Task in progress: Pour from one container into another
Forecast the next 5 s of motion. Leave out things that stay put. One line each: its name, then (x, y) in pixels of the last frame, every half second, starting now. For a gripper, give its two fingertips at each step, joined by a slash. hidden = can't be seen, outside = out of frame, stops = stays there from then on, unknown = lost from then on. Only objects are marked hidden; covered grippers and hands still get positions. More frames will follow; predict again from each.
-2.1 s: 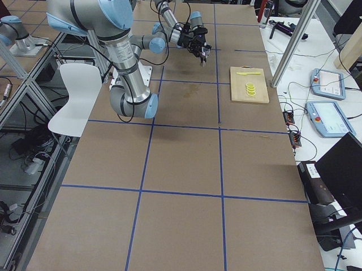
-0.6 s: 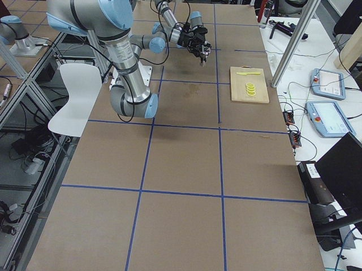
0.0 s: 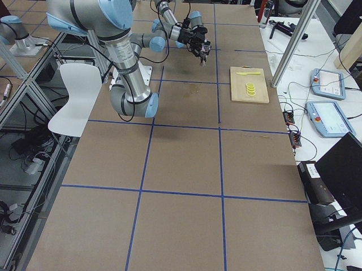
steel jigger: (204, 58) (204, 58) (204, 56) (204, 50) (204, 44) (205, 37) (206, 27) (207, 17) (205, 17) (201, 20) (199, 22)
robot's left gripper: (203, 64)/(200, 65) (203, 64)/(200, 65) (203, 64)/(200, 65) (203, 63)/(200, 64) (203, 55)/(200, 55) (204, 44)/(201, 45) (204, 33)/(202, 33) (208, 23)/(207, 23) (203, 22)/(203, 22) (200, 23)/(200, 24) (200, 27)/(199, 28)
robot's right gripper: (208, 48)/(210, 45) (205, 44)/(208, 43) (204, 43)/(206, 45) (203, 46)/(205, 49) stops

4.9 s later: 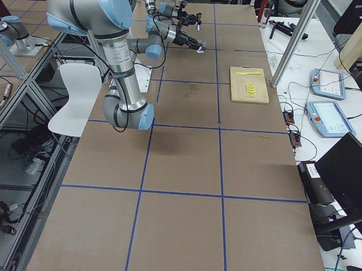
steel jigger: (199, 22) (199, 23) (199, 24) (199, 25) (198, 28) (196, 31) (194, 34) (193, 36) (192, 38) stops
robot's left gripper: (199, 26)/(199, 27) (200, 28)/(200, 30) (201, 27)/(201, 28) (200, 29)/(200, 30) (198, 33)/(198, 34) (197, 36)/(196, 37) (195, 38)/(195, 39) (194, 40)/(193, 42) (193, 42)/(192, 43) stops

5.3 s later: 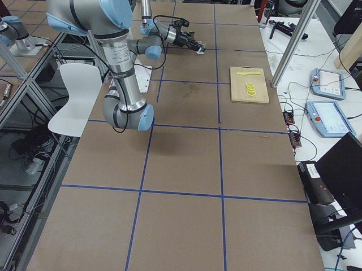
robot's left gripper: (192, 43)/(192, 44) (192, 43)/(191, 45) (192, 44)/(191, 45) (192, 43)/(191, 45) (191, 43)/(190, 46) (191, 40)/(189, 46) (191, 37)/(189, 41) (192, 31)/(189, 35) (192, 26)/(187, 30) (197, 17)/(190, 23) (207, 12)/(200, 20)

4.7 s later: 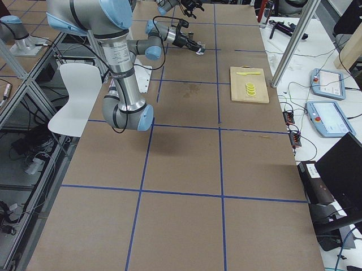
small clear glass cup: (200, 49) (200, 49) (200, 49) (200, 49) (200, 49) (200, 49) (200, 50) (200, 53) (199, 63) (199, 81) (198, 99)
robot's left gripper: (202, 15)/(194, 21) (210, 9)/(202, 17) outside outside outside outside stops
robot's right gripper: (202, 48)/(204, 51) (202, 49)/(204, 52) (202, 49)/(204, 52) (202, 49)/(204, 52) (202, 49)/(204, 52) (202, 49)/(204, 52) (202, 49)/(204, 52) (202, 50)/(204, 53) (201, 62)/(203, 65) (200, 78)/(202, 83) (200, 97)/(201, 102)

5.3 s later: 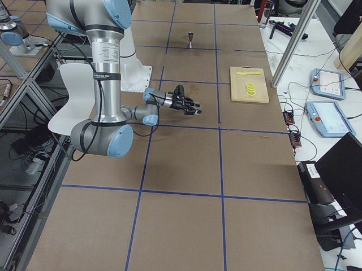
small clear glass cup: (197, 109) (196, 120) (196, 122) (196, 123) (195, 124) (194, 124) (194, 125) stops
robot's right gripper: (200, 107)/(201, 112) (198, 118)/(200, 124) (198, 121)/(199, 126) (198, 122)/(199, 127) (198, 123)/(198, 129) (197, 123)/(198, 128) (197, 123)/(197, 129) (196, 124)/(197, 130) (195, 121)/(195, 132) (194, 122)/(195, 133) (196, 116)/(197, 127)

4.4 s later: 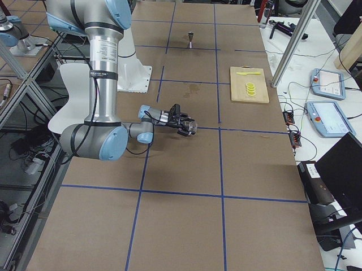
robot's right gripper: (194, 122)/(195, 133) (196, 117)/(197, 128) (197, 112)/(198, 123) (208, 116)/(211, 128) (219, 131)/(224, 144) (217, 154)/(225, 170) (202, 174)/(208, 193) (186, 185)/(189, 205) (186, 178)/(189, 199) (185, 175)/(187, 195) (184, 174)/(187, 195)

